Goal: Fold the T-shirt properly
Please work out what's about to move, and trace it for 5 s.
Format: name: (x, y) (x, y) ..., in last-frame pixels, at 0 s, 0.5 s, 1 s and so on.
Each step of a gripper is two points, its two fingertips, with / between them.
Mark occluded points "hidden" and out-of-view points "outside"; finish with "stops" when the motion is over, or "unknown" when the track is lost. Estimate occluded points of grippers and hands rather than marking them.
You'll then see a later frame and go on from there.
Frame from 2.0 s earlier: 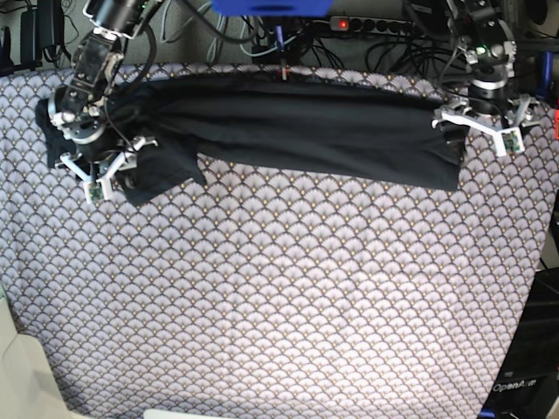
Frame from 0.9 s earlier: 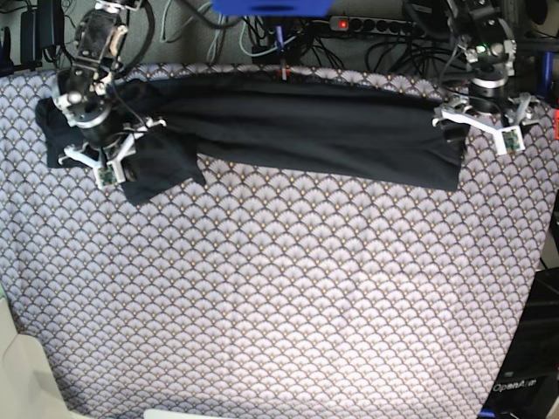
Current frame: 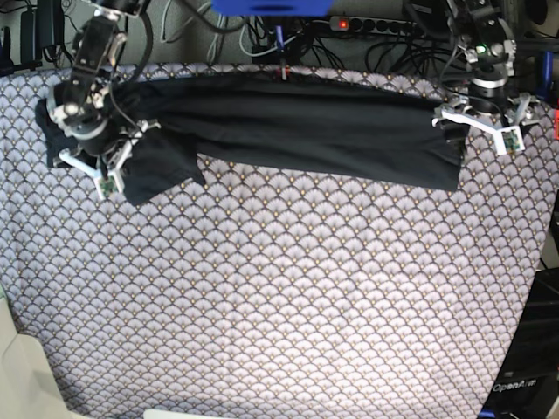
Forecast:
robot's left gripper: (504, 152)/(461, 161) (504, 152)/(461, 161) (504, 153)/(461, 161) (502, 155)/(458, 165) (502, 157)/(459, 166) (503, 161)/(459, 171) (502, 161)/(459, 171) (502, 161)/(459, 171) (503, 162)/(459, 172) (511, 169)/(467, 178) (520, 165)/(476, 174)
robot's right gripper: (127, 171)/(124, 172) (106, 172)/(103, 173) (82, 177)/(78, 178) (103, 198)/(99, 199) (143, 209)/(119, 223) (155, 196)/(131, 206) (138, 195)/(116, 202) (127, 192)/(125, 193) (109, 197)/(107, 198) (68, 159)/(66, 159) (71, 129)/(69, 129)

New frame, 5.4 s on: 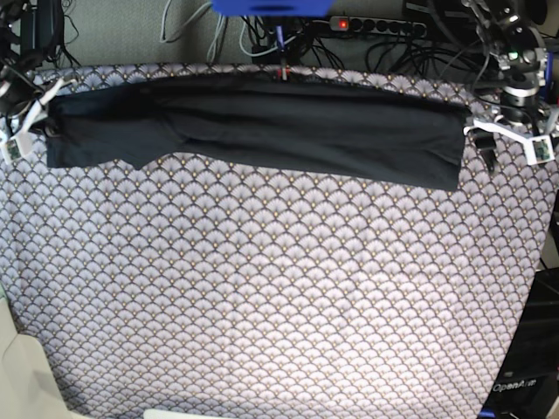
black T-shirt: (258, 127) (258, 127) (258, 127) (258, 127) (258, 127) (258, 127) (258, 127) (257, 128) (254, 130) (251, 130) (237, 128)
robot's left gripper: (531, 166)/(488, 172) (533, 157)/(491, 164) (533, 157)/(491, 164) (533, 158)/(491, 165) (533, 159)/(491, 166) (519, 173)/(477, 180) (486, 172)/(443, 175) (467, 151)/(426, 153) (451, 160)/(411, 161) (421, 163)/(417, 163) (415, 181)/(409, 180)
robot's right gripper: (61, 131)/(59, 132) (58, 122)/(57, 122) (72, 119)/(70, 120) (74, 109)/(61, 113) (65, 114)/(51, 119) (66, 121)/(51, 126) (70, 125)/(56, 130) stops

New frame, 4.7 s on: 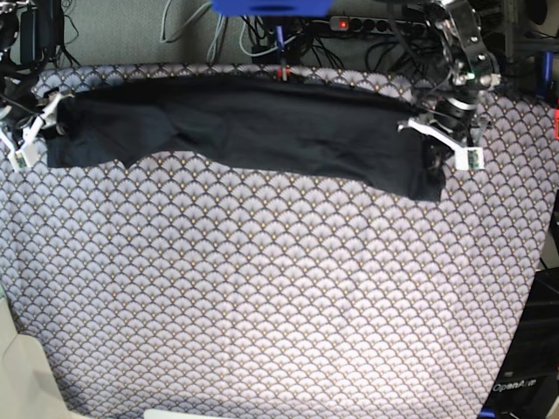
black T-shirt: (250, 130) (229, 127) (215, 125) (208, 125) (201, 125) (197, 124) stops
robot's left gripper: (427, 156)/(422, 157) (380, 174)/(375, 173) (306, 128)/(301, 125) (282, 151)/(278, 146) (245, 151)/(241, 146) (217, 156)/(214, 152) (217, 141)/(214, 136) (215, 144)/(200, 108) (191, 140)/(175, 102) (248, 156)/(242, 148) (275, 133)/(275, 133)

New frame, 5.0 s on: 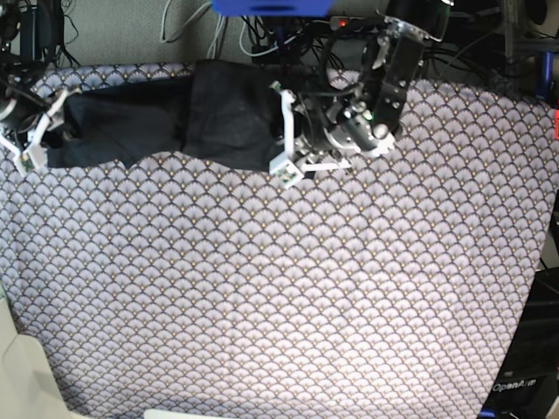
black T-shirt: (197, 120) (197, 120) (196, 120) (197, 120) (199, 120) (204, 120) (217, 121) (238, 118) (264, 116) (270, 118) (271, 117)
robot's left gripper: (276, 133)/(276, 133) (271, 134)/(271, 133) (279, 133)/(279, 133) (279, 133)/(279, 133) (279, 133)/(279, 133) (290, 144)/(290, 144) (306, 160)/(306, 160) (351, 189)/(351, 189) (352, 181)/(352, 181) (351, 170)/(351, 170) (352, 170)/(351, 170)
robot's right gripper: (80, 135)/(64, 143) (29, 145)/(6, 148) (42, 145)/(18, 142) (69, 143)/(44, 141) (75, 140)/(60, 139) (79, 146)/(76, 147) (104, 145)/(100, 147) (182, 143)/(179, 145) (291, 143)/(287, 147) (304, 145)/(300, 148) (332, 134)/(322, 147)

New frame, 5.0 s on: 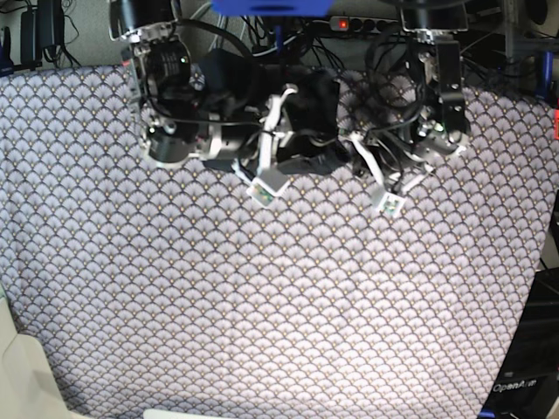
robot's left gripper: (352, 170)/(351, 170) (368, 160)/(368, 160) (392, 150)/(392, 150) (404, 173)/(404, 173) (462, 140)/(462, 140) (462, 142)/(462, 142) (408, 151)/(408, 151) (406, 146)/(406, 146) (383, 187)/(383, 187) (308, 161)/(308, 161) (333, 161)/(332, 161)
robot's right gripper: (332, 134)/(321, 148) (314, 144)/(305, 162) (248, 139)/(246, 145) (250, 133)/(247, 140) (270, 145)/(267, 151) (326, 95)/(324, 101) (306, 103)/(305, 110) (233, 176)/(231, 183) (163, 154)/(162, 155) (179, 122)/(178, 123) (189, 129)/(188, 131)

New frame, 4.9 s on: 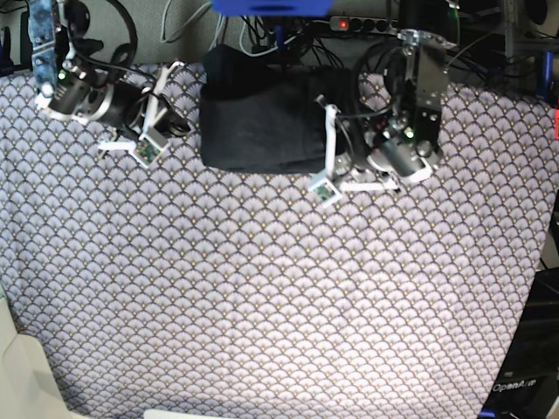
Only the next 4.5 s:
black T-shirt: (275, 118) (275, 118) (274, 117) (270, 123) (269, 126) (269, 126) (269, 126) (268, 126) (263, 131) (254, 140)
robot's left gripper: (329, 150)/(329, 150) (323, 164)/(323, 164) (312, 135)/(312, 134) (296, 161)/(296, 161) (291, 178)/(291, 178) (346, 186)/(346, 186) (365, 126)/(365, 126) (333, 108)/(333, 107) (330, 115)/(330, 115) (317, 145)/(316, 144)
robot's right gripper: (188, 129)/(187, 130) (193, 128)/(192, 130) (203, 113)/(202, 114) (215, 107)/(214, 108) (211, 91)/(210, 92) (171, 113)/(170, 114) (123, 148)/(121, 149) (128, 144)/(127, 145) stops

